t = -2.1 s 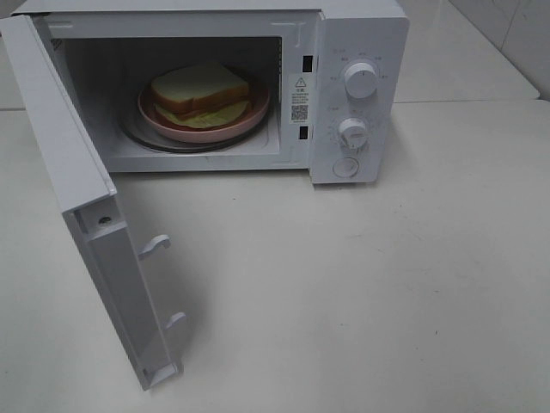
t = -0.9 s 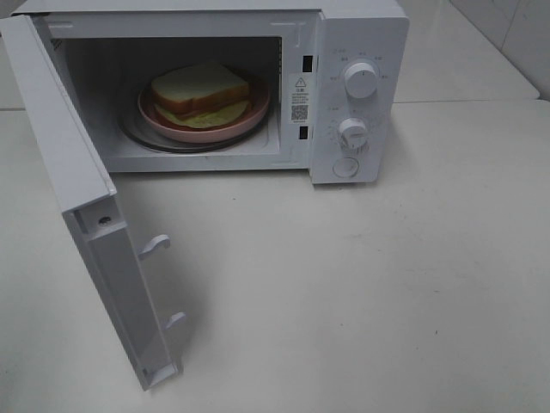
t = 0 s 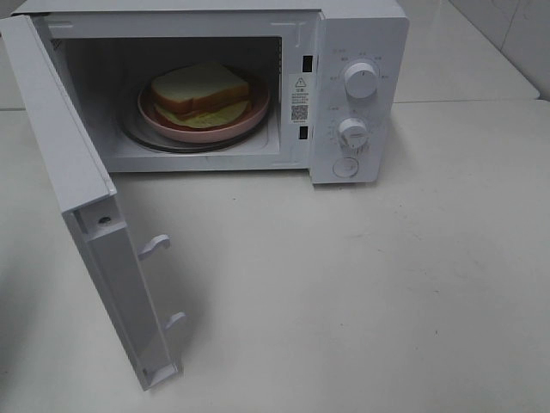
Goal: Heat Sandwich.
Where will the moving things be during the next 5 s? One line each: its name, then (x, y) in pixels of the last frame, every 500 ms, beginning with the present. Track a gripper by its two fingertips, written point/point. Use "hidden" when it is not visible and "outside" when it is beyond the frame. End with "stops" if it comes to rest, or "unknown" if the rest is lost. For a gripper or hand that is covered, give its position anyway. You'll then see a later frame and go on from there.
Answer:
white microwave door: (88, 198) (88, 198) (88, 198) (102, 192) (148, 153) (168, 123) (170, 108) (170, 102) stops
left gripper: outside outside outside (44, 138)/(48, 143) (94, 126)/(99, 131) (149, 114)/(155, 117) (184, 90)/(192, 93) (228, 90)/(236, 93) (247, 94)/(255, 96) (245, 98)/(253, 101) (232, 138)/(240, 141)

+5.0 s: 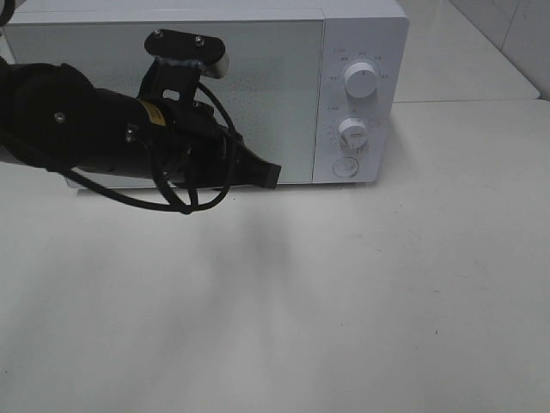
left gripper: (232, 138)/(240, 141) (209, 177)/(223, 184) outside outside outside outside outside outside outside outside outside

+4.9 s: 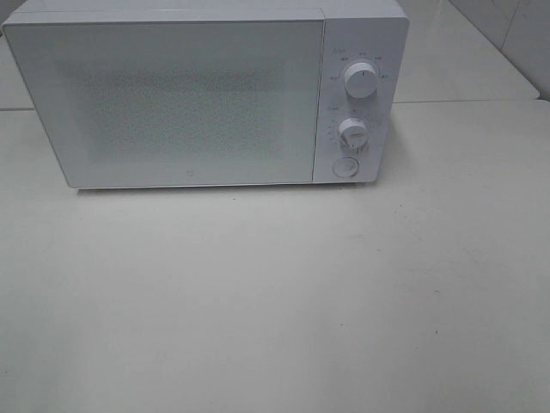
right gripper: outside outside outside outside outside outside (425, 104)/(435, 94) (402, 121)/(426, 116) (378, 137)/(418, 138) (363, 147)/(412, 151) (348, 149)/(400, 152)

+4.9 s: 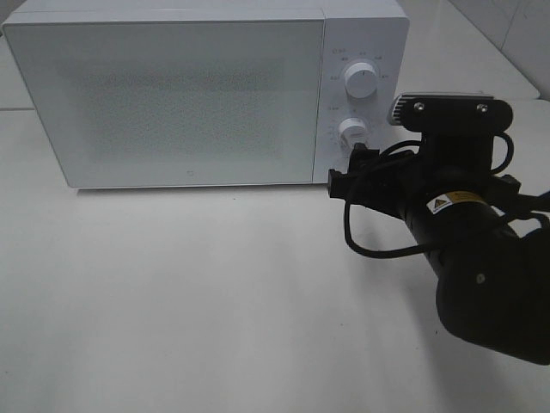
right gripper: (357, 150)/(407, 153) (327, 146)/(385, 147) (324, 140)/(384, 141) (321, 134)/(383, 135) (319, 131)/(382, 133) (331, 132)/(373, 133) (339, 133)/(367, 134) (341, 128)/(366, 138) (347, 122)/(361, 144) (352, 120)/(355, 146) (357, 120)/(350, 146)

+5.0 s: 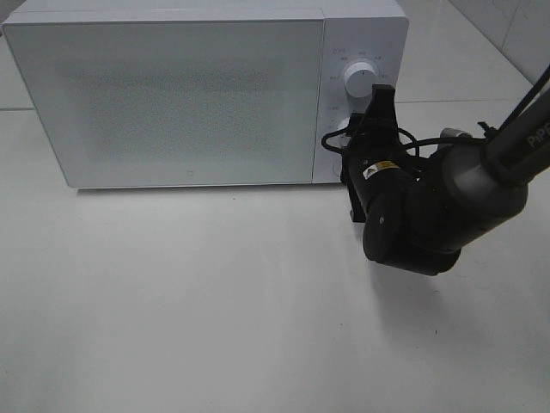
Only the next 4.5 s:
right gripper: (357, 120)/(350, 146) (357, 119)/(350, 148) (359, 114)/(350, 176) (344, 132)/(349, 173) (328, 150)/(349, 170) (321, 233)/(336, 200) (374, 281)/(381, 257) (457, 230)/(477, 212) outside outside

